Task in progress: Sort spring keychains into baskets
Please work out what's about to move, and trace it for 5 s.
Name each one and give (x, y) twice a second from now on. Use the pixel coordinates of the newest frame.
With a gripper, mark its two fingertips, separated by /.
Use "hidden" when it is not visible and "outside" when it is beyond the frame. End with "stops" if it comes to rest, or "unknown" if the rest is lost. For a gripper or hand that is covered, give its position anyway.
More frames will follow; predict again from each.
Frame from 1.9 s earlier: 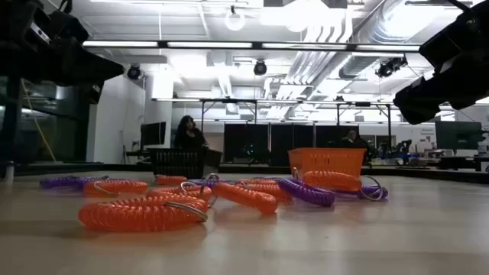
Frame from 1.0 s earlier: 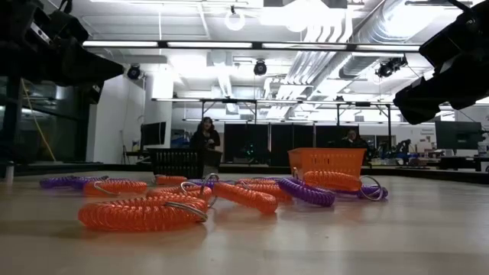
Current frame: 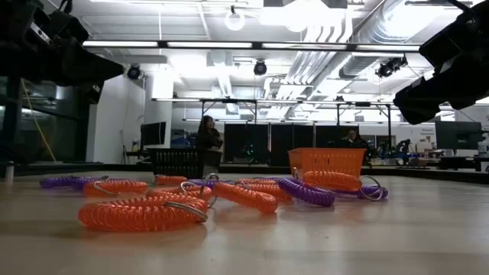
robot's right gripper: (407, 95)/(395, 102) (407, 96)/(395, 102) (407, 96)/(395, 102) (407, 96)/(395, 102) (407, 96)/(395, 102) (405, 89)/(394, 97) (395, 102)/(388, 109) (367, 136)/(357, 136) (345, 163)/(337, 161) (348, 181)/(340, 176) (347, 190)/(339, 185)

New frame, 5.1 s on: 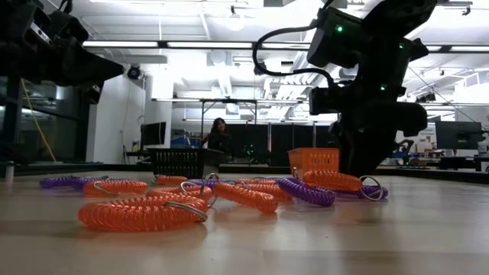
purple spring keychain: hidden hidden (322, 157) (315, 129) (333, 129) (329, 148) hidden hidden hidden hidden hidden
robot's right gripper: (349, 191)/(341, 187) (349, 191)/(347, 190) (338, 181)/(338, 181) (307, 119)/(307, 120) (326, 127)/(328, 127) (316, 146)/(318, 146) (313, 153)/(317, 154) (313, 135)/(316, 141) (351, 136)/(344, 140) (350, 164)/(341, 165) (351, 193)/(342, 191)

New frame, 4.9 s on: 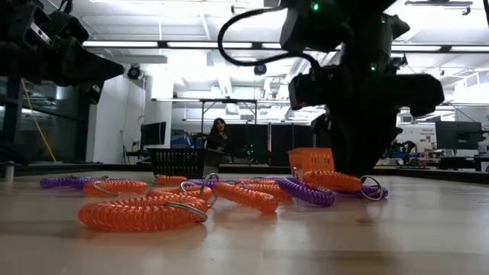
purple spring keychain: (361, 192) (358, 190) (354, 189) (336, 160) (316, 110) (318, 115) (324, 133) hidden hidden hidden hidden
robot's right gripper: (350, 187)/(341, 186) (343, 200)/(340, 197) (343, 200)/(343, 199) (331, 161)/(331, 162) (315, 111)/(316, 113) (320, 114)/(321, 115) (326, 132)/(327, 133) (325, 148)/(326, 148) (325, 151)/(327, 151) (312, 135)/(313, 137) (286, 123)/(283, 127)

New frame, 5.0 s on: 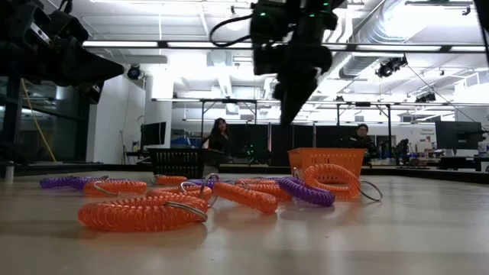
purple spring keychain: (267, 182) (267, 182) (267, 182) (267, 182) (267, 182) (267, 182) (264, 172) (267, 145) (293, 122) (319, 133) (318, 143)
robot's right gripper: (286, 123)/(283, 127) (278, 148)/(269, 149) (271, 161)/(264, 160) (268, 176)/(261, 174) (270, 183)/(263, 181) (270, 183)/(266, 182) (268, 182)/(267, 182) (260, 137)/(260, 137) (294, 111)/(294, 112) (331, 134)/(332, 134) (320, 141)/(322, 142)

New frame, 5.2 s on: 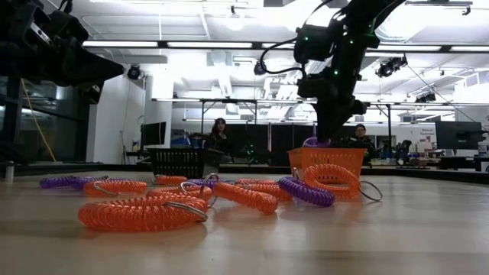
purple spring keychain: (309, 189) (309, 189) (309, 189) (309, 189) (309, 189) (309, 189) (309, 189) (309, 189) (309, 189) (309, 189) (302, 169)
robot's right gripper: (320, 141)/(322, 142) (313, 139)/(318, 140) (292, 119)/(296, 126) (310, 114)/(304, 120) (305, 154)/(293, 155) (316, 173)/(299, 172) (319, 178)/(302, 176) (319, 190)/(301, 187) (322, 205)/(307, 202) (319, 206)/(316, 205) (305, 171)/(304, 171)

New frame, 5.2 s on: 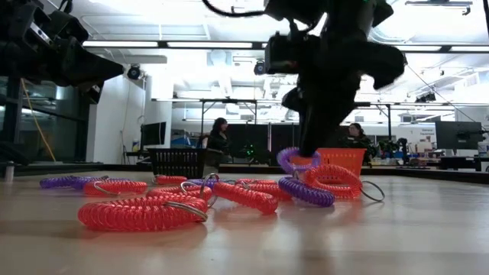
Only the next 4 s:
purple spring keychain: (299, 161) (309, 148) (319, 134) (325, 126) hidden hidden hidden hidden hidden
robot's right gripper: (303, 154)/(302, 155) (302, 121)/(301, 121) (313, 112)/(313, 112) (325, 123)/(325, 123) (322, 144)/(322, 144) (323, 149)/(323, 148) (320, 140)/(321, 140) (314, 115)/(313, 119) (360, 92)/(346, 101)

